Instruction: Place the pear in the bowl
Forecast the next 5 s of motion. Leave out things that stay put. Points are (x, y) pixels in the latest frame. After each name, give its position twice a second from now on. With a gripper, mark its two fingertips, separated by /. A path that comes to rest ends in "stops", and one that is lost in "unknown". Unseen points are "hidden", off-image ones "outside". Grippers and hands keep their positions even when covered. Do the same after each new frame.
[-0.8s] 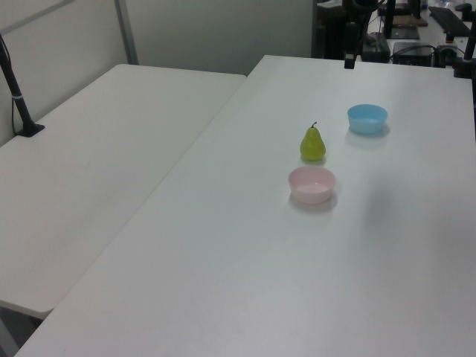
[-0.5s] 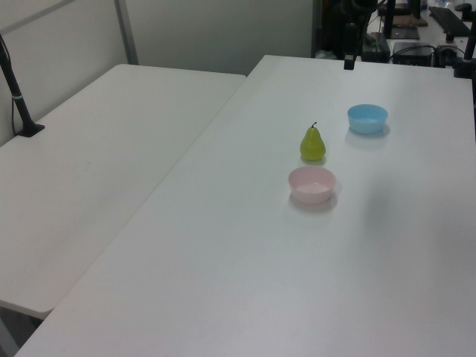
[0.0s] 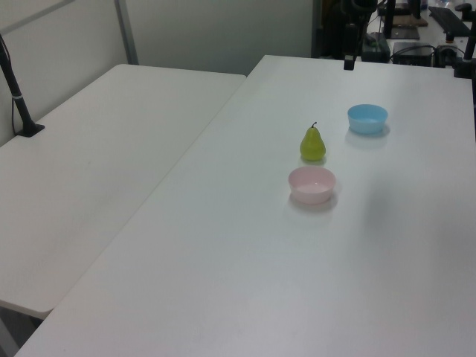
green pear: (313, 145) (313, 145) (313, 145) (313, 145) (313, 145) (313, 145) (313, 145) (313, 143) (318, 120) (328, 94) (327, 118)
gripper: (356, 57)/(349, 70) (356, 57)/(349, 70) (353, 53)/(354, 67) (338, 64)/(338, 81) (328, 82)/(326, 98) (322, 109)/(317, 125) (315, 129)/(310, 145) (314, 138)/(310, 149) (316, 114)/(313, 125) (330, 84)/(327, 95) (329, 105)/(325, 117)

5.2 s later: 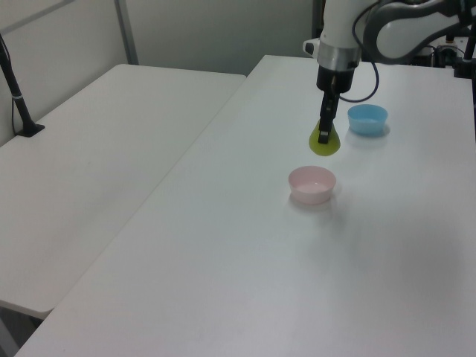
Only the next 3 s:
green pear: (324, 138) (316, 156) (311, 178) (306, 179) stops
gripper: (326, 128)/(323, 141) (317, 149)/(314, 163) (312, 171)/(310, 185) (309, 163)/(305, 182) (323, 119)/(316, 136) (343, 84)/(334, 99) (355, 58)/(345, 71)

